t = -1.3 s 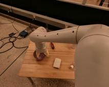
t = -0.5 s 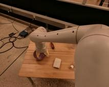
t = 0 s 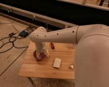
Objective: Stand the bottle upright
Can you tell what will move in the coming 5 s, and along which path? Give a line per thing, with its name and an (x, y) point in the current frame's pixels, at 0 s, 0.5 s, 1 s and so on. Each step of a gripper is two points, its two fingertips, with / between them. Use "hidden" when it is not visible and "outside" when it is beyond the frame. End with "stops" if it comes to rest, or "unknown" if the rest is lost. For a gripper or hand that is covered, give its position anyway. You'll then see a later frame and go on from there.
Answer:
robot's right gripper: (38, 57)/(49, 56) (38, 57)/(49, 56) (38, 57)/(49, 56) (38, 57)/(49, 56) (38, 57)/(49, 56) (38, 57)/(49, 56) (45, 54)/(55, 54) (56, 51)/(66, 53) (63, 52)/(73, 55) (68, 54)/(77, 59) (71, 57)/(79, 62)

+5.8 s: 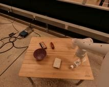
robot's right gripper: (74, 58)/(82, 64) (74, 58)/(83, 63) (74, 59)/(83, 64) (74, 59)/(82, 64) (73, 59)/(82, 64) (73, 59)/(81, 64) (71, 60)/(79, 65) (70, 61)/(78, 66) (71, 61)/(79, 67) (72, 60)/(80, 66) (72, 60)/(80, 66)

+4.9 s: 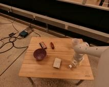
clear plastic bottle with white cap and label: (77, 62) (77, 62) (76, 61) (76, 61) (76, 61) (75, 61) (72, 60) (70, 59) (69, 57) (69, 56) (69, 56)
robot's right gripper: (72, 60)/(80, 66) (72, 61)/(80, 66) (75, 63)/(77, 64) (75, 63)/(76, 64) (75, 63)/(76, 64) (74, 63)/(75, 64) (71, 62)/(72, 62) (69, 59)/(70, 60) (69, 58)/(70, 58) (70, 57)/(70, 57) (70, 57)/(70, 57)

